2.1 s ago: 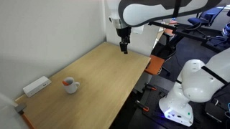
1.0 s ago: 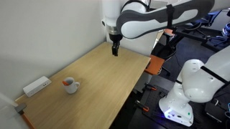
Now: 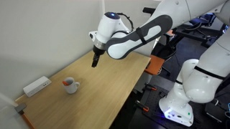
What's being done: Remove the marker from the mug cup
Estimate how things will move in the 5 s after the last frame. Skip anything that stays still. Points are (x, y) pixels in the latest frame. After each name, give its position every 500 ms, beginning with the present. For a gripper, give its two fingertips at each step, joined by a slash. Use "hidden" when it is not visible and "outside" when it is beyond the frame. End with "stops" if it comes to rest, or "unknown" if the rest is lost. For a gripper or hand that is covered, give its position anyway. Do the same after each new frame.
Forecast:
gripper: (95, 57)/(93, 66) (89, 63)/(86, 72) (83, 65)/(80, 74) (82, 65)/(79, 74) (79, 67)/(75, 77) (79, 71)/(74, 81) (77, 72)/(73, 82) (77, 72)/(72, 81) (76, 73)/(71, 82) (74, 75)/(68, 84) (73, 74)/(67, 82)

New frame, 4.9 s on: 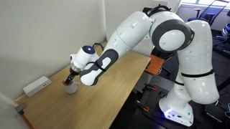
gripper: (73, 74)/(67, 82) (72, 74)/(66, 82) (71, 76)/(65, 85) (72, 76)/(66, 84) (72, 76)/(66, 85) (70, 79)/(66, 85) (68, 80)/(66, 84) (68, 78)/(66, 81) (68, 78)/(66, 82) stops

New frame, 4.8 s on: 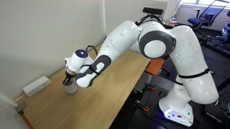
gripper: (68, 79)/(66, 83) (68, 80)/(66, 83) (67, 81)/(65, 84) (67, 81)/(65, 84) (66, 82)/(65, 84) (66, 82)/(65, 83) (66, 83)/(64, 84) (65, 83)/(64, 84) (65, 83)/(64, 84) (64, 82)/(63, 84) (63, 81)/(62, 83)

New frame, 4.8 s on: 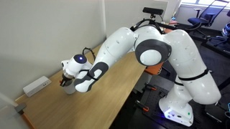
orange-capped marker: (65, 85) (64, 84) (64, 83) (62, 82) (60, 80) (57, 76) (56, 67) (55, 58) (54, 50) (56, 46) (60, 40)
gripper: (63, 82)/(62, 83) (62, 80)/(62, 82) (61, 79)/(60, 81) (60, 77)/(59, 79) (58, 75)/(57, 77) (54, 72)/(53, 74) (51, 65)/(49, 67) (51, 54)/(49, 55) (53, 45)/(51, 47) (55, 40)/(52, 41) (58, 33)/(55, 34)

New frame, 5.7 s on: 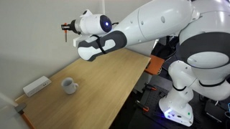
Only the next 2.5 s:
orange-capped marker: (66, 33) (75, 43) (84, 53) (85, 65) (86, 77) (87, 86)
gripper: (67, 27)/(65, 27) (76, 30)/(74, 30) (85, 44)/(83, 44) (90, 52)/(83, 53) (91, 54)/(81, 56) (91, 54)/(81, 57)

